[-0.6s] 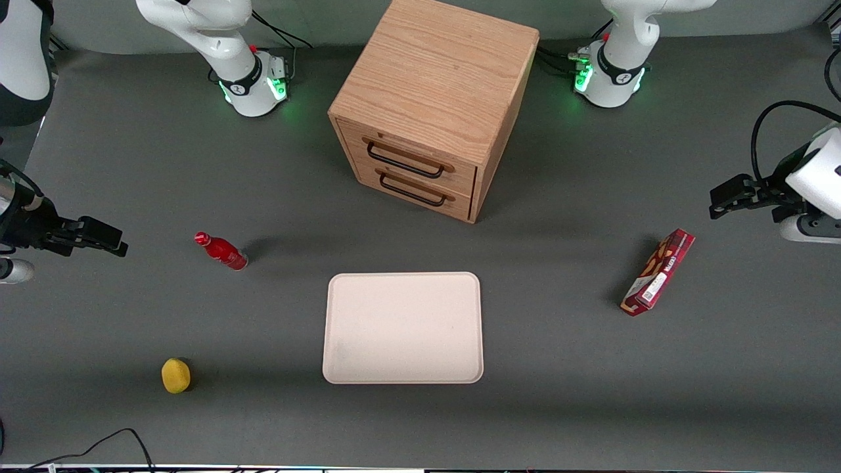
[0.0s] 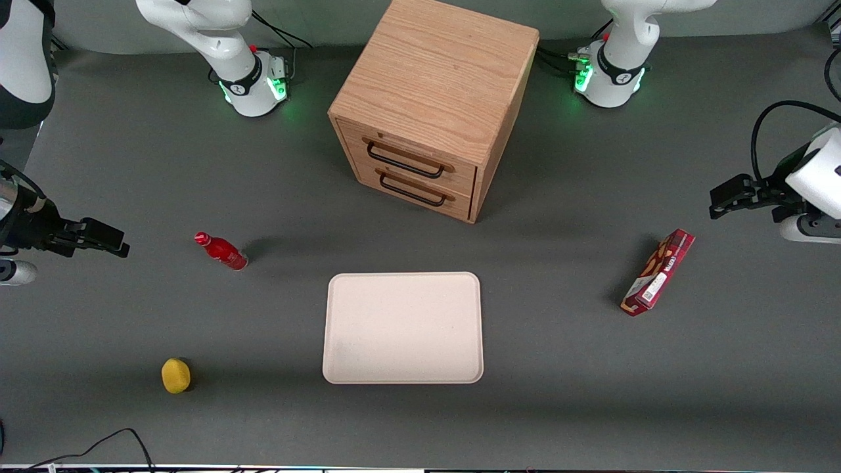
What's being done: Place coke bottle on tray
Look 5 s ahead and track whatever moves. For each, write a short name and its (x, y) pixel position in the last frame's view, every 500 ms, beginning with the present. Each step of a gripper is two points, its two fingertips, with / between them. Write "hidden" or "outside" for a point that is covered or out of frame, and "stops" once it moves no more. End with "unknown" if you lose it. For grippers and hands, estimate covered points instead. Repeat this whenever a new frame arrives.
red coke bottle: (222, 251) (222, 251) (222, 251) (222, 251) (222, 251) (222, 251) (222, 251) (222, 251) (223, 250) (238, 260) (276, 290)
gripper: (77, 252)/(126, 252) (87, 251)/(135, 252) (92, 251)/(140, 251) (108, 269)/(154, 269) (157, 285)/(197, 285) (178, 262)/(212, 261) (187, 246)/(217, 246) (205, 242)/(218, 241) (200, 241)/(213, 240) (212, 251)/(224, 250) (256, 283)/(269, 282)

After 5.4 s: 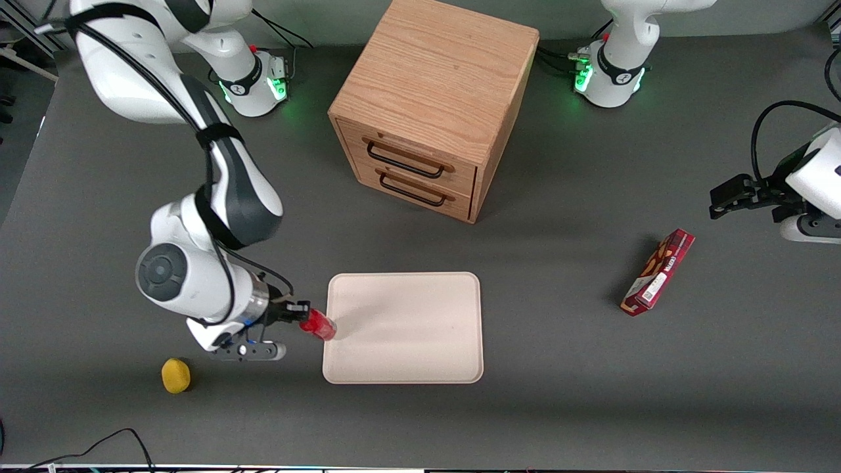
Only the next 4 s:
red coke bottle: (314, 322) (330, 341) (338, 342) stops
gripper: (292, 318)/(305, 318) (310, 335)/(323, 335) (316, 335)/(331, 335) (278, 335)/(319, 337) (184, 288)/(234, 291) (109, 259)/(155, 260) (80, 229)/(124, 231) (62, 219)/(109, 220) (44, 207)/(96, 206)

